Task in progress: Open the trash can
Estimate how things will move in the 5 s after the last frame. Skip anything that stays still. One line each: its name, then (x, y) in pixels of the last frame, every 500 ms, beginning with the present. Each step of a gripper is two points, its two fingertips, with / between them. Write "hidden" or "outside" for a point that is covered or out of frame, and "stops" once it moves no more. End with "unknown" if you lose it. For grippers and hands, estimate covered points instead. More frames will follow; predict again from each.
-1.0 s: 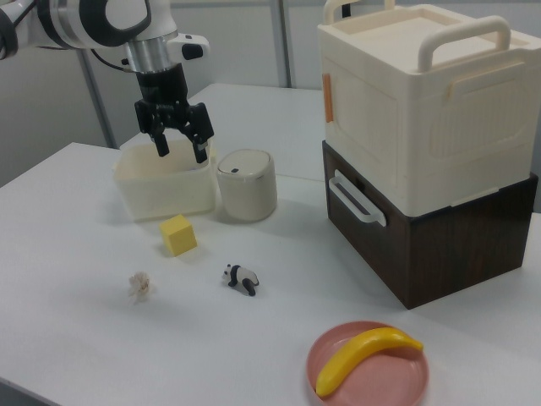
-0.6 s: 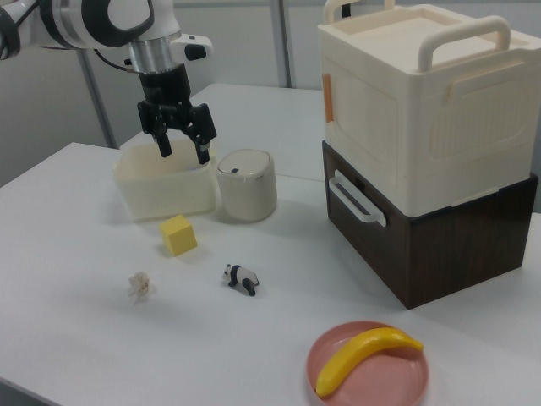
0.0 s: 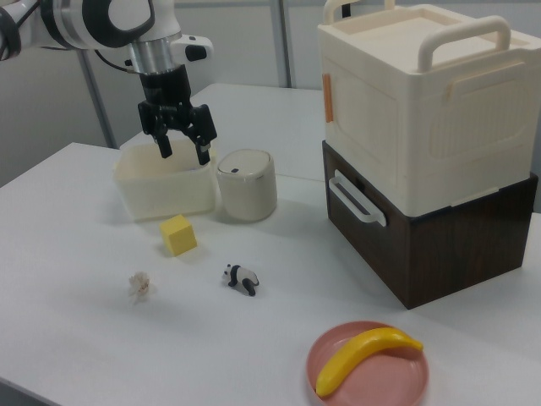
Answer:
gripper: (205, 162)/(171, 157) (206, 166)/(171, 161) (196, 170)/(178, 169) (192, 168)/(192, 168) (217, 158)/(217, 158) (234, 152)/(234, 151) (239, 159)/(238, 159) (242, 164)/(241, 164) (241, 165)/(241, 165) (228, 152)/(228, 152) (210, 161)/(209, 160)

